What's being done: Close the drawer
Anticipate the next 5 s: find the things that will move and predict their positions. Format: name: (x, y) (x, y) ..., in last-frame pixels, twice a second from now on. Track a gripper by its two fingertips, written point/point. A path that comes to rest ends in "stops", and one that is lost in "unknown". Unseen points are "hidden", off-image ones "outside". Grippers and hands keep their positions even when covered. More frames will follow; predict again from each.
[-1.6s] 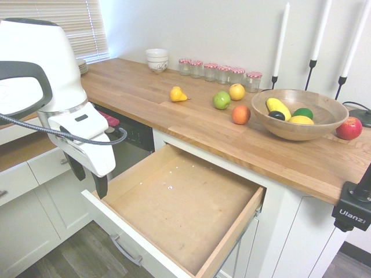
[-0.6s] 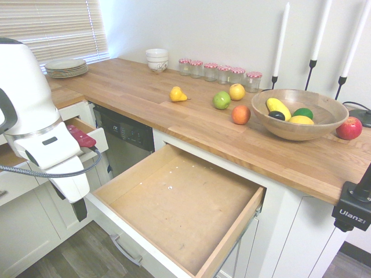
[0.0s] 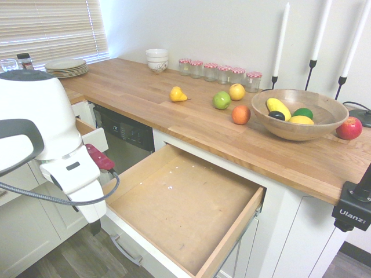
wide white wooden drawer: (175, 211) (175, 211) (175, 211) (175, 211) (175, 211) (175, 211) (175, 211) (175, 211) (178, 208) (180, 206) (187, 200)
gripper: (96, 228)/(80, 208) (107, 261)/(92, 240) outside/(94, 261) outside/(96, 263) outside/(97, 266) outside/(100, 270) outside/(103, 273) (109, 274)/(109, 274) (118, 262)/(118, 262) (126, 256)/(126, 256) (139, 247)/(139, 247)

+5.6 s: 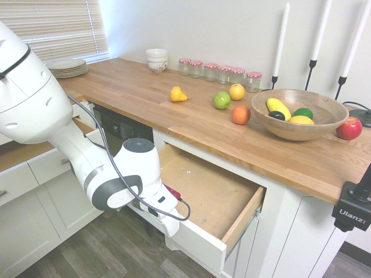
wide white wooden drawer: (195, 192) (202, 186) (208, 181) (213, 176) (217, 172) (219, 170) stops
gripper: (152, 233)/(152, 233) (163, 221)/(163, 221) (175, 209)/(175, 209) (185, 205)/(185, 205) (188, 197)/(188, 197) (190, 193)/(190, 193) (191, 193)/(191, 193) (192, 192)/(192, 192) (194, 193)/(190, 190) (196, 192)/(184, 185) (188, 200)/(172, 189)

